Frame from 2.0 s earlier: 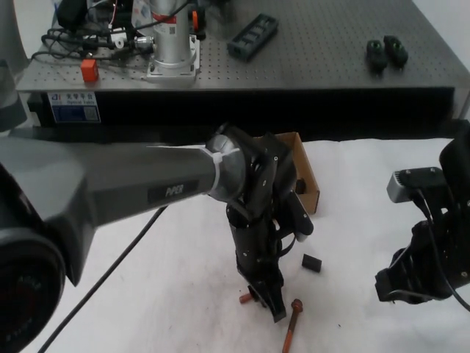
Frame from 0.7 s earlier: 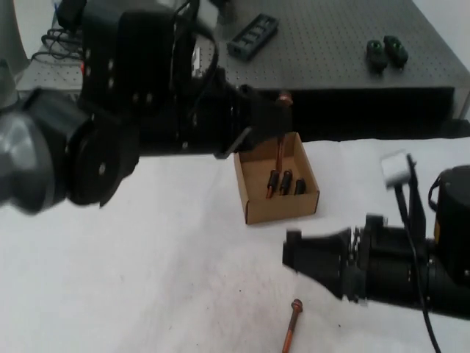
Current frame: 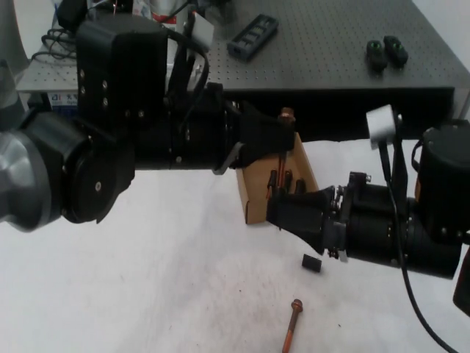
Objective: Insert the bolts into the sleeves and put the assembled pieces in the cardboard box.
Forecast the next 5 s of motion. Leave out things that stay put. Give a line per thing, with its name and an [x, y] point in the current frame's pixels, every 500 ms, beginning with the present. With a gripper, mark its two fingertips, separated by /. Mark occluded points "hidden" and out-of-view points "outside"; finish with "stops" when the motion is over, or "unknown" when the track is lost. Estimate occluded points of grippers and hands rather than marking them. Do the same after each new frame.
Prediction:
copper bolt: [283, 151] [286, 160] [308, 138] [285, 165] hidden hidden hidden hidden hidden hidden [280, 183]
black sleeve: [280, 199] [286, 163] [309, 132] [284, 154] hidden hidden hidden hidden hidden hidden [278, 181]
copper bolt: [292, 327] [292, 327] [292, 327] [292, 327] [292, 327] [292, 327] [290, 326] [289, 325] [263, 309] [210, 282] [170, 260]
left gripper: [294, 140]/[291, 130] [300, 142]/[295, 129] [270, 189]/[259, 172] [239, 245]/[229, 232] [268, 268]/[251, 254] [297, 291]/[273, 277] [297, 305]/[277, 294] [297, 319]/[282, 311] [269, 310]/[258, 304] [217, 277]/[209, 272] [180, 248]/[171, 243]
right gripper: [267, 213]/[271, 203] [271, 178]/[275, 168] [301, 141]/[304, 132] [278, 156]/[289, 152] [318, 130]/[324, 117] [357, 104]/[360, 82] [369, 127]/[373, 105] [382, 151]/[386, 128] [372, 194]/[374, 168] [334, 249]/[336, 225] [312, 273]/[315, 257]

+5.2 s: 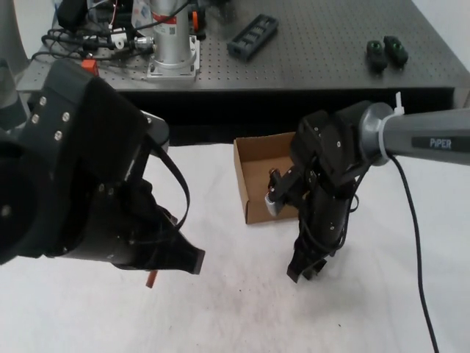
copper bolt: [280, 183] [280, 183] [280, 183] [280, 183] [280, 183] hidden hidden [280, 183] [280, 183] hidden [258, 183]
black sleeve: [278, 181] [278, 181] [278, 181] [278, 181] hidden hidden hidden [278, 181] [278, 181] hidden [257, 179]
copper bolt: [161, 253] [177, 234] [245, 196] [264, 192] [269, 197] [283, 197] [283, 171] [272, 156] [264, 176] [258, 186] [252, 187]
black sleeve: [314, 265] [314, 261] [278, 277] [273, 258] [269, 239] [283, 203] [283, 159] [271, 146] [261, 167] [255, 180] [250, 183]
left gripper: [172, 241]/[162, 236] [188, 223]/[178, 217] [257, 184]/[252, 173] [275, 177]/[271, 167] [280, 182]/[276, 171] [290, 185]/[282, 173] [249, 202]/[244, 176] [177, 252]/[176, 210] [134, 318]/[129, 269] [114, 343]/[105, 302] [79, 351]/[66, 324]
right gripper: [311, 274]/[315, 260] [312, 268]/[316, 256] [287, 273]/[290, 261] [266, 275]/[268, 263] [261, 257]/[263, 244] [274, 214]/[277, 202] [275, 165]/[280, 156] [264, 150]/[272, 144] [258, 171]/[271, 169] [273, 190]/[287, 188] [320, 206]/[321, 195]

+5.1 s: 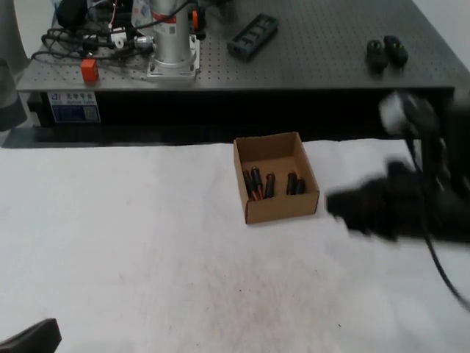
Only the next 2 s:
left gripper: [72, 352]/[58, 329] [70, 352]/[56, 327] [97, 352]/[83, 343] stops
right gripper: [330, 209]/[328, 196] [364, 352]/[363, 346] [375, 352]/[372, 334] [378, 332]/[379, 315] [381, 309]/[386, 294]

